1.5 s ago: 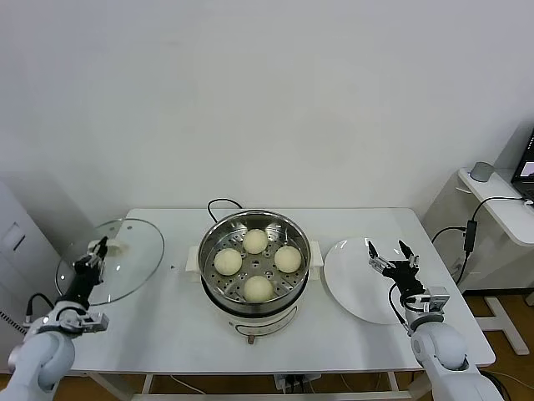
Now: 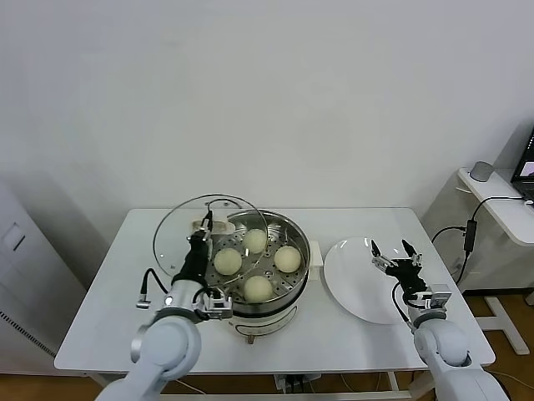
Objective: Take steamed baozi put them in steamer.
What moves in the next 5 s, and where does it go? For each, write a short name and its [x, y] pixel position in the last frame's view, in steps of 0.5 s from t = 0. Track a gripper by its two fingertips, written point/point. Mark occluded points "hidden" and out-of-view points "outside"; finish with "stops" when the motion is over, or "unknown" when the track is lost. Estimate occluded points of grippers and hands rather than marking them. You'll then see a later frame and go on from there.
glass lid with white handle: [210, 240] [227, 242] [239, 247] [245, 252] [250, 254] [255, 256] stops
left gripper: [210, 211]/[210, 223] [227, 213]/[226, 225] [239, 218]/[238, 230] [245, 222]/[245, 234] [250, 225]/[250, 237] [252, 227]/[253, 239] [247, 223]/[251, 241] [230, 212]/[252, 239] [168, 205]/[202, 219] [146, 224]/[179, 231] [133, 236]/[164, 237]

